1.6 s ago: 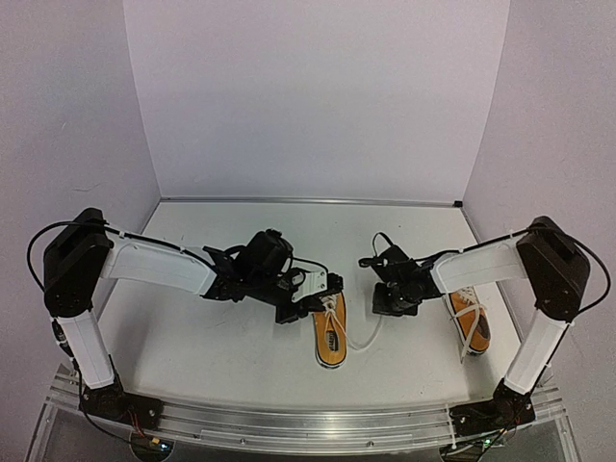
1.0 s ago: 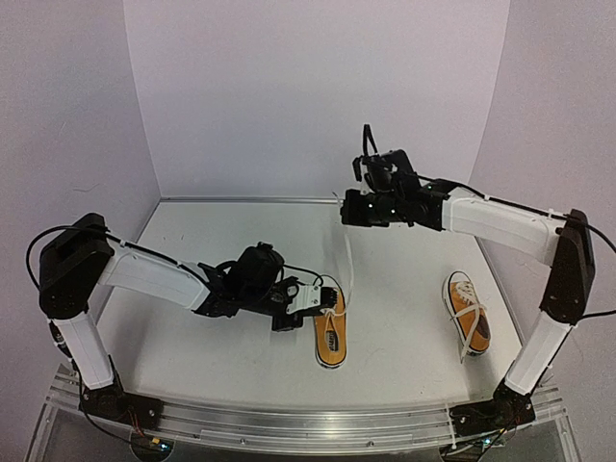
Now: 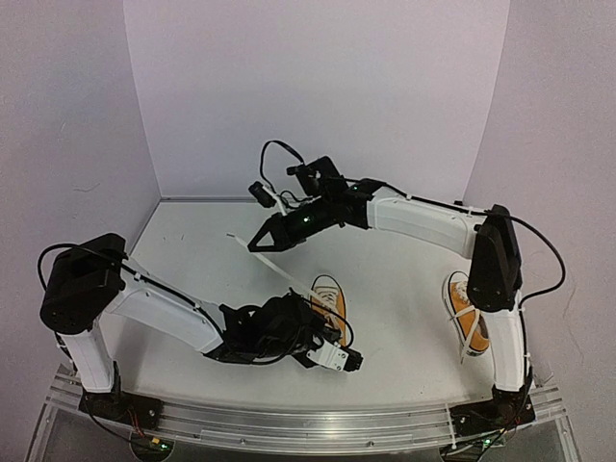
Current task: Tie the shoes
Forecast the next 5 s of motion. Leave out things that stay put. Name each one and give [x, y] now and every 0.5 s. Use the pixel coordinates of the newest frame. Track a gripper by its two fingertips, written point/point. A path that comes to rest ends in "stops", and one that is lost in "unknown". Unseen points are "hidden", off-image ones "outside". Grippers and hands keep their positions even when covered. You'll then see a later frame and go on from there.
white shoelace: [302, 286] [303, 296] [303, 307] [303, 316] [304, 314] [304, 314] [304, 314] [304, 314] [305, 314] [307, 315] [312, 317]
left gripper: [340, 334]/[340, 332] [337, 324]/[337, 322] [334, 314]/[334, 312] [332, 303]/[332, 301] [342, 293]/[342, 292] stops
right gripper: [248, 249]/[248, 246] [298, 223]/[298, 220] [348, 197]/[348, 193] [395, 180]/[395, 176] [379, 273]/[383, 264] [333, 333]/[341, 317] [292, 351]/[301, 335] [272, 341]/[280, 326] [271, 333]/[277, 322] [276, 329]/[278, 325] [299, 326]/[301, 323]

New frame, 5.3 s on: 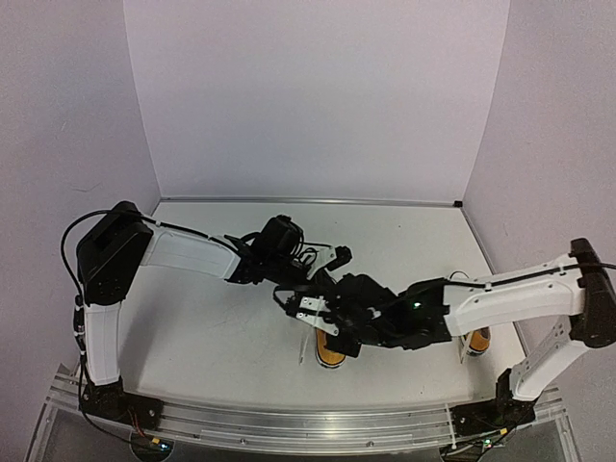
white shoelace: [318, 319] [325, 317] [331, 320] [330, 321] [327, 323] stops
left gripper: [344, 295]/[344, 293] [344, 295]/[344, 293] [336, 303]/[336, 301] [328, 303]/[328, 301] [321, 309]/[321, 307] [321, 310]/[321, 308] stops
right gripper: [322, 329]/[324, 326] [355, 325]/[365, 316] [358, 326]/[361, 322] [352, 313]/[354, 309] [330, 308]/[332, 304] [327, 305]/[329, 303] [332, 308]/[333, 305] [337, 304]/[338, 302] [336, 313]/[337, 310] [332, 308]/[333, 305] [338, 308]/[338, 305]

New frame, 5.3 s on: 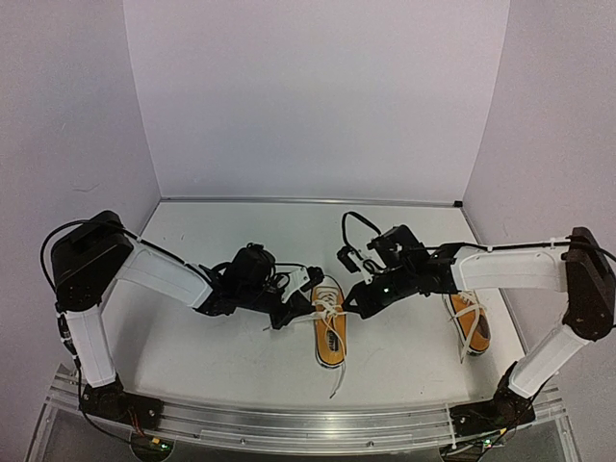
left gripper: [316, 310]/[316, 308] [315, 315]/[315, 310] [312, 325]/[311, 312] [320, 336]/[319, 316] [321, 334]/[321, 312] [322, 329]/[323, 313] [325, 323]/[326, 317] [329, 317]/[329, 315] [331, 310]/[331, 308] stops

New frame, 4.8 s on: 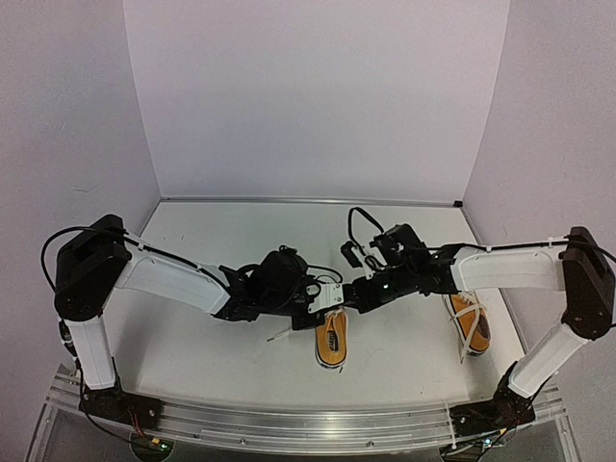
left gripper: [332, 309]/[332, 307] [335, 312]/[335, 310] [335, 314]/[335, 312] [328, 314]/[327, 311] [324, 311]/[323, 308] [327, 307]/[326, 305] [328, 308]/[327, 306] [328, 311]/[327, 309] [329, 314]/[328, 312] [329, 319]/[328, 317] [329, 321]/[328, 320]
right gripper: [341, 304]/[341, 301] [343, 303]/[343, 300] [342, 303]/[342, 300] [331, 305]/[334, 295] [321, 311]/[325, 304] [324, 311]/[327, 306] [338, 294]/[338, 291] [336, 306]/[336, 303] [335, 312]/[335, 309] stops

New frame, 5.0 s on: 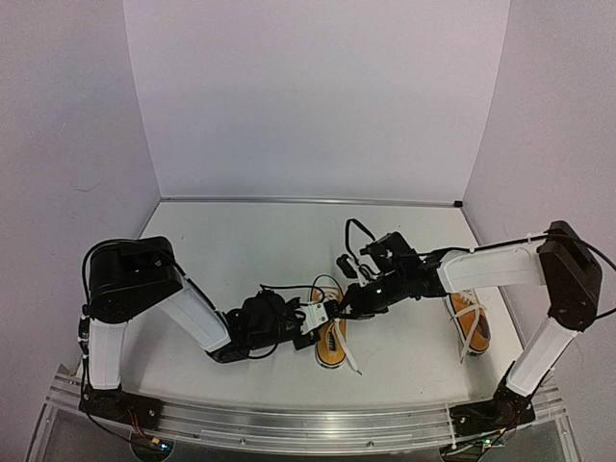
left gripper: [329, 321]/[328, 320] [325, 322]/[322, 315] [320, 327]/[311, 315] [305, 312]/[297, 292] [309, 311]/[305, 299] [314, 311]/[312, 307] [308, 312]/[308, 310] [301, 313]/[301, 311] [299, 311]/[299, 309] [298, 313]/[297, 308] [296, 315]/[291, 303]
right gripper: [333, 315]/[333, 312] [336, 309]/[336, 306] [336, 308]/[336, 305] [338, 308]/[338, 305] [340, 308]/[340, 306] [343, 309]/[343, 306] [353, 309]/[353, 306] [365, 312]/[365, 309] [371, 316]/[371, 313] [368, 315]/[368, 312] [362, 314]/[362, 310]

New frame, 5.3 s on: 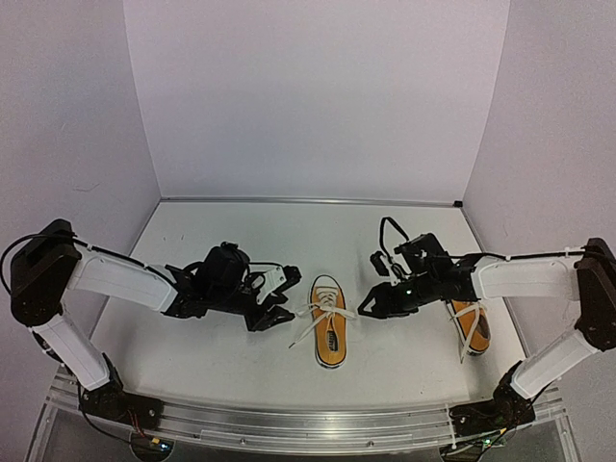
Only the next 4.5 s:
left gripper: [295, 317]/[288, 299] [299, 336]/[293, 321] [307, 344]/[303, 336] [321, 341]/[320, 336] [345, 340]/[341, 329] [356, 330]/[351, 314] [338, 305]/[332, 289] [331, 309]/[324, 294] [331, 313]/[327, 303] [330, 305]/[329, 302]
right gripper: [358, 313]/[358, 308] [357, 310]/[357, 306] [358, 308]/[358, 303] [360, 305]/[360, 300] [364, 301]/[364, 296] [367, 299]/[367, 294] [361, 306]/[361, 301] [351, 319]/[351, 313] [352, 328]/[352, 324] [356, 320]/[356, 317]

